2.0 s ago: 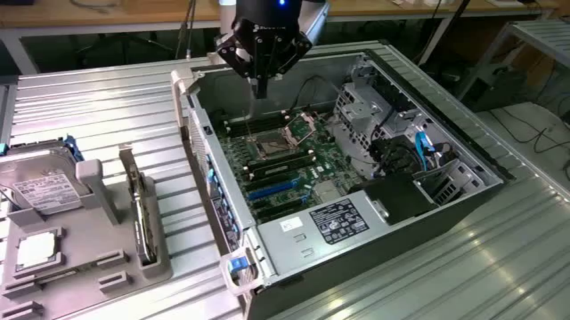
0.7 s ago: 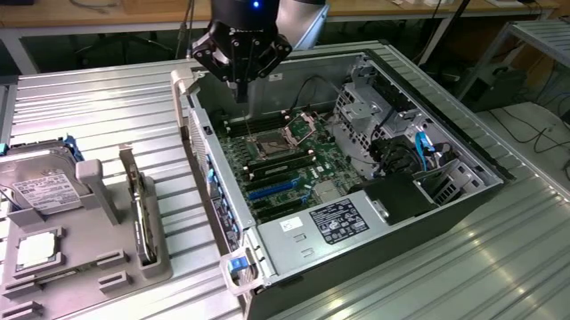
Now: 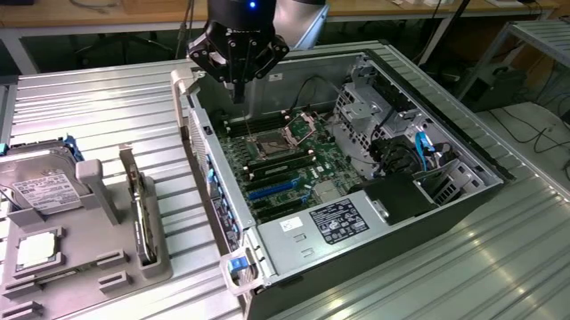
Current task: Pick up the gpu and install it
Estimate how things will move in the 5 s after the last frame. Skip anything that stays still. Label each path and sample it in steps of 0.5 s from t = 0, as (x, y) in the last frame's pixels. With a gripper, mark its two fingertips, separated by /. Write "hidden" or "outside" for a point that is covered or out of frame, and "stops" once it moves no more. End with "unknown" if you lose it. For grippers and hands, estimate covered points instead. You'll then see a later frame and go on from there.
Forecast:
gripper: (238, 99)/(238, 99) (236, 100)/(235, 100) (233, 100)/(233, 100) (229, 101)/(229, 101) (225, 102)/(224, 102) (218, 103)/(217, 103) (210, 105)/(210, 105) (203, 106)/(202, 106) (196, 107)/(196, 107) (188, 109)/(188, 109) (177, 111)/(177, 111)

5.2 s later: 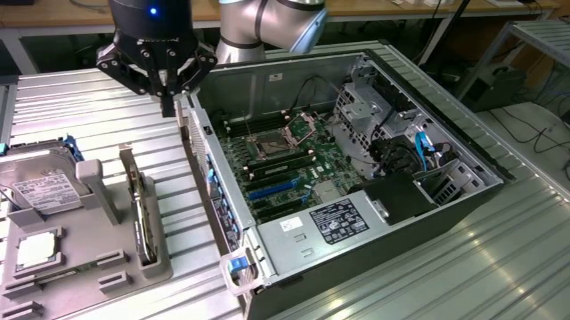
gripper: (171, 112)/(170, 112) (157, 115)/(157, 115) (146, 118)/(145, 118) (140, 121)/(139, 121) (138, 123)/(138, 123) (133, 125)/(133, 125) (125, 129)/(125, 129) (123, 133)/(122, 133) (115, 138)/(114, 138) stops

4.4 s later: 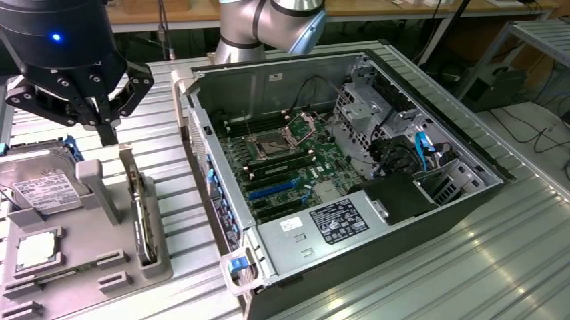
gripper: (111, 140)/(111, 140) (111, 140)/(111, 140) (111, 140)/(111, 140) (111, 140)/(111, 140) (119, 138)/(103, 142) (130, 135)/(90, 143) (136, 137)/(84, 147) (137, 143)/(86, 154) (139, 152)/(89, 162) (141, 157)/(92, 169) (143, 163)/(94, 174)

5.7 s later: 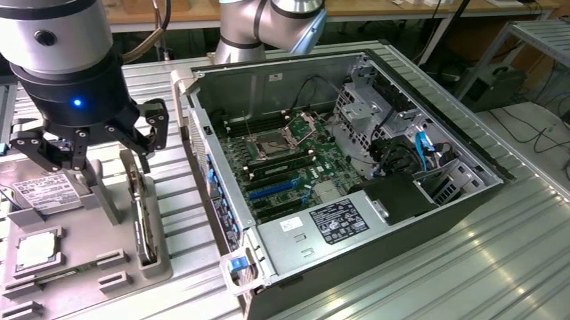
gripper: (145, 169)/(97, 180) (146, 173)/(99, 184) (148, 177)/(101, 188) (149, 181)/(103, 192) (150, 185)/(105, 197) (151, 189)/(107, 201) (152, 192)/(109, 204) (153, 196)/(111, 208) (155, 200)/(113, 212) (156, 206)/(115, 218) (158, 210)/(117, 221)

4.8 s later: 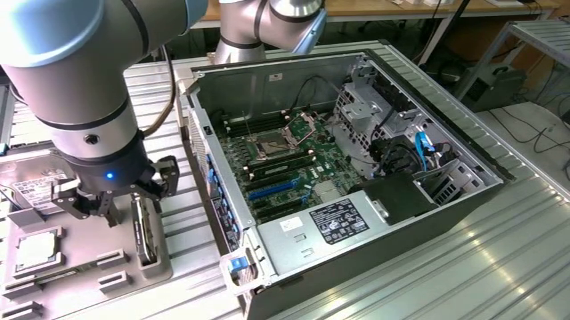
gripper: (157, 209)/(117, 220) (159, 212)/(118, 223) (160, 215)/(120, 225) (160, 216)/(121, 226) (160, 216)/(121, 226) (156, 218)/(126, 226) (154, 219)/(129, 225) (153, 216)/(129, 223) (153, 216)/(129, 222) (148, 218)/(134, 221) (147, 218)/(135, 221)

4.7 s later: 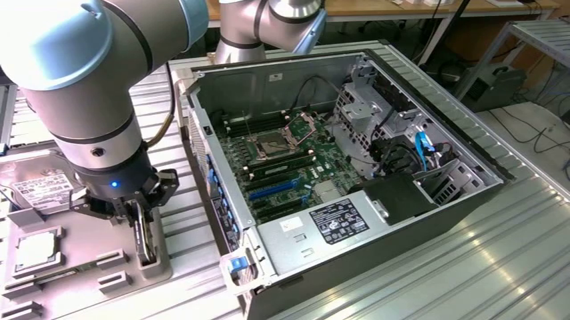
graphics card: (140, 213) (140, 213) (139, 212) (137, 210) (133, 203) (128, 196) (123, 188) (119, 180) (113, 170) (108, 159) (103, 149)
gripper: (147, 218)/(135, 221) (147, 218)/(135, 221) (147, 218)/(135, 221) (145, 213)/(133, 216) (142, 206)/(129, 209) (138, 196)/(124, 199) (134, 186)/(119, 189) (130, 176)/(114, 179) (125, 165)/(108, 168) (120, 153)/(102, 156) (114, 140)/(96, 143)

